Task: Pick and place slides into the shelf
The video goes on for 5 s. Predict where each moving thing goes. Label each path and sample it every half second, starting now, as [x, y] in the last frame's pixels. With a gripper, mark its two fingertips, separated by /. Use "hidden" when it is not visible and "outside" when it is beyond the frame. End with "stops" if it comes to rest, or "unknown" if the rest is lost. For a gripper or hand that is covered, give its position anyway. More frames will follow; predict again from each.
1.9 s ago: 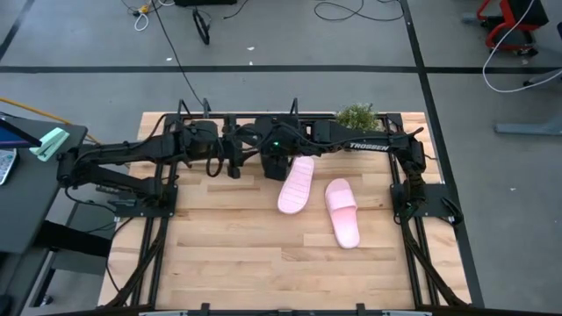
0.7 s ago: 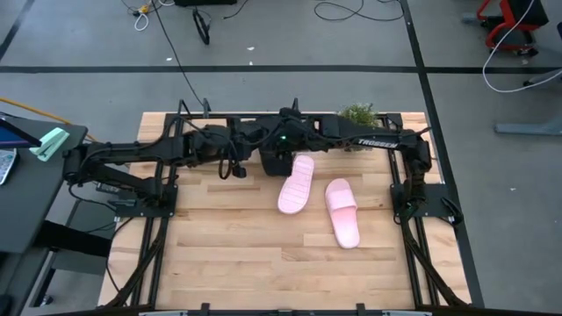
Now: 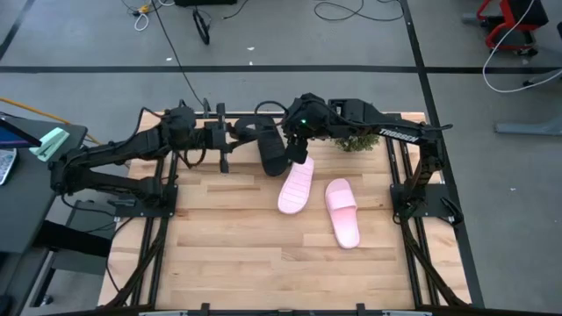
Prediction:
black slide: [249, 131] [256, 130] [257, 131] [259, 130] [261, 130] [260, 131] [260, 131] [259, 132] [256, 135] [254, 138] [252, 141]
robot's left gripper: [254, 133]/[254, 138] [254, 130]/[254, 134] [252, 130]/[252, 134] [249, 132]/[249, 136] [239, 129]/[239, 133] [239, 131]/[238, 135] [239, 132]/[238, 136] [230, 109]/[228, 121] [208, 91]/[207, 100] [209, 95]/[207, 104] [209, 96]/[208, 104]
robot's right gripper: [285, 137]/[290, 124] [284, 141]/[289, 128] [270, 145]/[272, 131] [262, 130]/[266, 116] [255, 141]/[258, 128] [246, 139]/[250, 128] [246, 137]/[247, 134] [244, 124]/[244, 122] [240, 135]/[240, 133] [243, 139]/[244, 137] [246, 145]/[246, 143]

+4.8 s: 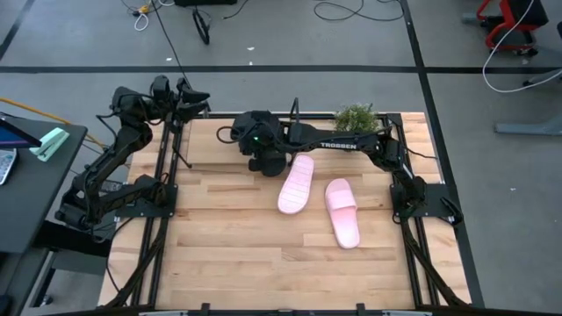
robot's left gripper: [209, 96]/[207, 104] [209, 96]/[208, 104] [209, 96]/[208, 104] [209, 96]/[208, 104] [209, 96]/[208, 103] [209, 97]/[208, 103] [214, 102]/[212, 108] [226, 125]/[223, 129] [238, 150]/[235, 155] [244, 178]/[241, 181] [254, 193]/[254, 197]
robot's right gripper: [245, 141]/[245, 139] [244, 148]/[245, 146] [245, 160]/[246, 158] [250, 169]/[251, 167] [253, 173]/[255, 167] [255, 178]/[257, 168] [272, 179]/[274, 169] [312, 201]/[314, 190] [338, 212]/[341, 203] [334, 216]/[337, 207] [331, 217]/[333, 207]

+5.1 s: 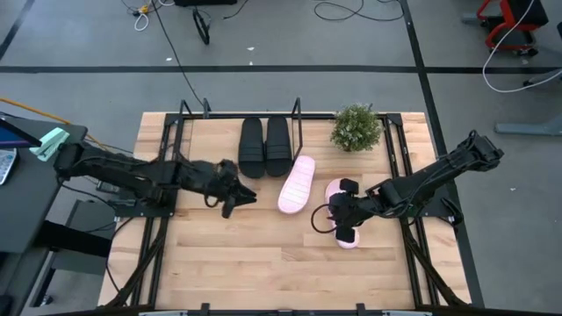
robot's left gripper: [256, 195]/[256, 200] [261, 202]/[261, 208] [260, 200]/[260, 209] [251, 201]/[251, 211] [251, 202]/[251, 211] [251, 202]/[251, 210] [251, 202]/[251, 210] stops
robot's right gripper: [327, 218]/[328, 208] [312, 222]/[313, 212] [292, 227]/[294, 214] [285, 219]/[288, 202] [289, 220]/[290, 201] [295, 214]/[293, 196] [291, 215]/[289, 196] [290, 213]/[290, 201] [293, 213]/[293, 212] [298, 219]/[299, 218] [328, 216]/[333, 205]

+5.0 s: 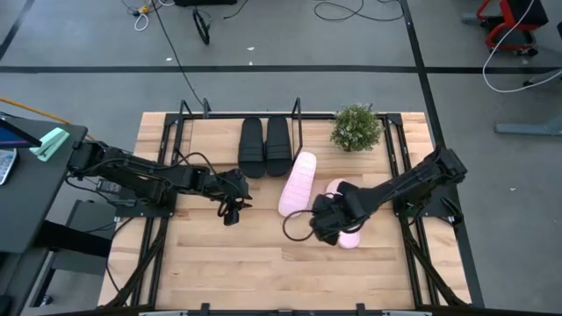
pink slide: [342, 213] [342, 213] [342, 213] [344, 215] [351, 223] [338, 191] [312, 159] [286, 143] [261, 128] [249, 122] [248, 122]
robot's left gripper: [252, 199]/[252, 206] [252, 199]/[252, 206] [252, 199]/[252, 206] [260, 198]/[261, 204] [270, 184]/[271, 189] [271, 149]/[271, 153] [249, 135]/[249, 139] [232, 141]/[233, 146] [228, 139]/[229, 148] [239, 132]/[239, 146] [258, 136]/[255, 150]
robot's right gripper: [328, 216]/[333, 205] [348, 217]/[354, 201] [347, 211]/[353, 196] [347, 203]/[348, 200] [351, 207]/[351, 206] [338, 172]/[339, 172] [312, 120]/[312, 119] [269, 110]/[269, 109] [257, 109]/[257, 108] [251, 105]/[251, 104] [251, 107]/[251, 107]

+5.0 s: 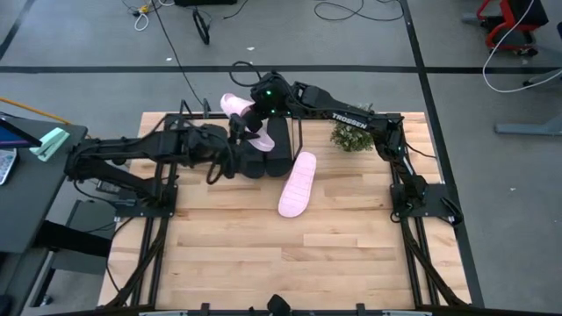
pink slide: [248, 122] [248, 123] [247, 124] [239, 125] [226, 126] [211, 130] [210, 133] [215, 135] [216, 136] [215, 136] [214, 129]
robot's left gripper: [258, 136]/[255, 150] [266, 136]/[263, 148] [265, 138]/[263, 144] [254, 130]/[254, 135] [223, 119]/[225, 124] [207, 118]/[209, 123] [214, 132]/[215, 138] [214, 133]/[216, 139] [215, 135]/[216, 140] [215, 135]/[216, 141] [212, 127]/[215, 140]
robot's right gripper: [251, 107]/[251, 107] [250, 110]/[250, 110] [249, 111]/[250, 111] [247, 113]/[251, 107] [246, 108]/[252, 98] [231, 122]/[232, 108] [226, 137]/[225, 122] [226, 139]/[225, 124] [224, 145]/[222, 130] [223, 139]/[222, 135] [222, 133]/[222, 129]

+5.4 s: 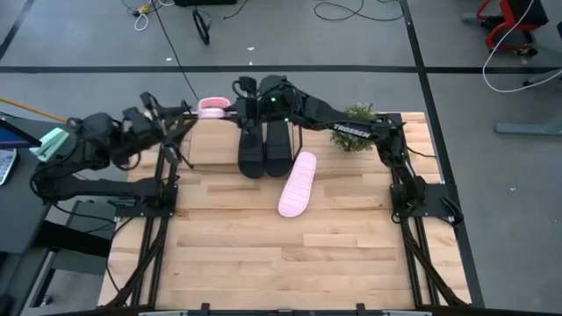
pink slide: [214, 109] [205, 111] [204, 112] [204, 117] [206, 124] [206, 124] [206, 123] [206, 126] [206, 129] [207, 134] [207, 137]
robot's left gripper: [192, 108]/[197, 120] [177, 97]/[183, 110] [178, 99]/[184, 111] [179, 99]/[184, 110] [179, 100]/[184, 110] [179, 100]/[184, 110] [179, 100]/[184, 110] [179, 100]/[184, 110] [180, 101]/[184, 110] [180, 102]/[185, 111] [183, 104]/[186, 113]
robot's right gripper: [219, 118]/[219, 114] [207, 121]/[207, 117] [205, 126]/[205, 122] [205, 127]/[205, 123] [205, 136]/[205, 132] [207, 133]/[207, 130] [207, 132]/[207, 129] [207, 140]/[207, 134] [207, 145]/[207, 136] [206, 153]/[206, 142] [216, 160]/[216, 152]

